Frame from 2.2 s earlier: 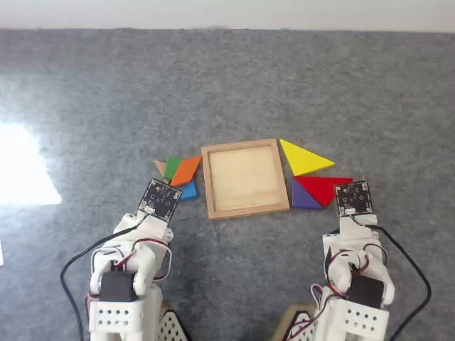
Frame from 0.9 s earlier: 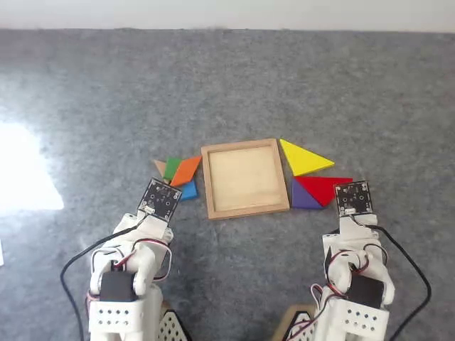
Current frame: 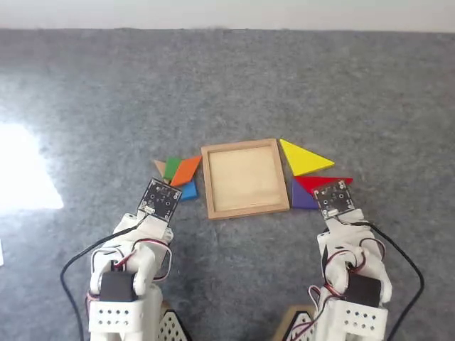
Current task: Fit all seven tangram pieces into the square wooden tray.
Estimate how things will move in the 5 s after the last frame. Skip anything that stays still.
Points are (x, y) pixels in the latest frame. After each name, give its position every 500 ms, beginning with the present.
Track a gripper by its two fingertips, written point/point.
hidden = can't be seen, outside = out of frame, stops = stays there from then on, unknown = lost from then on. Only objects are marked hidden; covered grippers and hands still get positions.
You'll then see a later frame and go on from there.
yellow large triangle: (303, 159) (303, 159) hidden hidden hidden hidden (311, 161) (311, 161) (311, 163) (312, 162) (314, 160)
right gripper: (334, 219)/(341, 217) (336, 198)/(343, 195) (319, 186)/(327, 179) (303, 175)/(312, 164) (295, 168)/(304, 154) (302, 170)/(309, 151) (308, 172)/(314, 148) (312, 175)/(316, 149) (313, 178)/(318, 152) (312, 177)/(321, 151) (314, 171)/(324, 148)

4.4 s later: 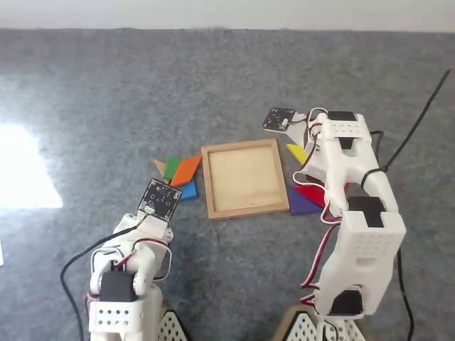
yellow large triangle: (311, 162) (313, 160) (314, 159) (315, 158) (315, 157) hidden hidden hidden hidden hidden (323, 147)
right gripper: (312, 178)/(320, 152) (313, 172)/(323, 149) (314, 170)/(325, 147) (315, 171)/(326, 148) (315, 172)/(326, 149) (315, 168)/(327, 147) (314, 160)/(329, 143) (318, 157)/(332, 138) (323, 154)/(336, 132) (323, 152)/(336, 130) (319, 156)/(333, 127)

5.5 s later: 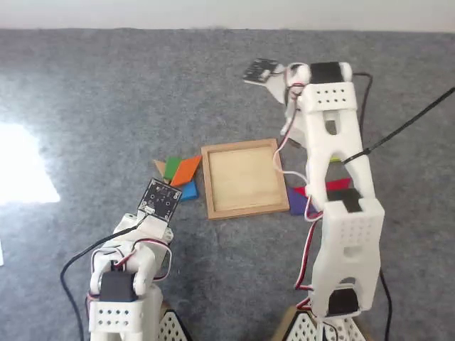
yellow large triangle: (323, 148) hidden hidden (323, 148) (322, 147) hidden hidden hidden hidden (280, 141) (255, 153)
right gripper: (300, 144)/(314, 118) (309, 157)/(328, 135) (317, 163)/(336, 141) (323, 158)/(336, 131) (315, 160)/(324, 131) (316, 161)/(326, 137) (317, 161)/(328, 139) (317, 161)/(329, 139) (310, 156)/(320, 132) (271, 154)/(278, 129) (251, 168)/(253, 143)

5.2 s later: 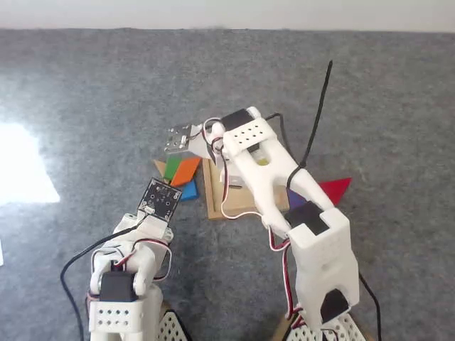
red large triangle: (325, 192) (325, 192) (325, 192) (325, 192) (325, 192) (325, 192) (325, 192) hidden hidden hidden (325, 178)
right gripper: (242, 175)/(241, 150) (242, 176)/(240, 149) (251, 171)/(251, 144) (256, 169)/(258, 142) (257, 171)/(259, 145) (278, 165)/(284, 139) (302, 159)/(314, 133) (314, 168)/(325, 142) (319, 185)/(328, 159) (324, 203)/(331, 175) (323, 199)/(333, 174)

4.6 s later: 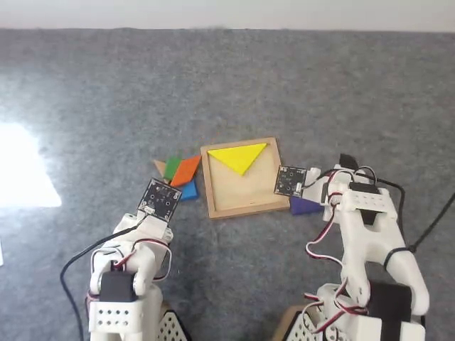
right gripper: (324, 205)/(332, 177) (322, 197)/(333, 173) (321, 195)/(333, 171) (319, 193)/(329, 167) (312, 178)/(329, 169) (305, 162)/(329, 172) (308, 161)/(332, 175) (310, 162)/(336, 178) (312, 162)/(339, 179) (303, 156)/(336, 167) (297, 164)/(334, 187)

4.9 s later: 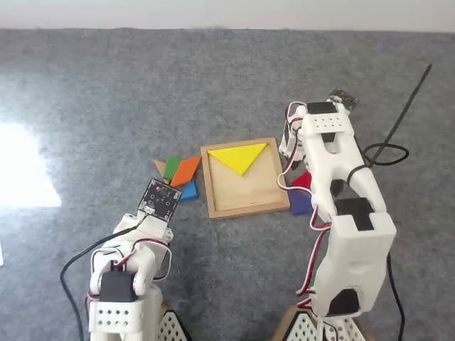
red large triangle: (318, 178) (318, 179) (318, 179) (318, 180) (318, 184) (320, 186) (318, 180) (319, 172) (325, 163) (329, 157) hidden
right gripper: (296, 164)/(333, 187) (306, 166)/(341, 187) (309, 167)/(343, 186) (310, 167)/(342, 184) (307, 172)/(340, 183) (300, 178)/(334, 185) (303, 173)/(335, 180) (306, 168)/(338, 174) (312, 165)/(342, 165) (316, 160)/(344, 156) (309, 153)/(334, 143)

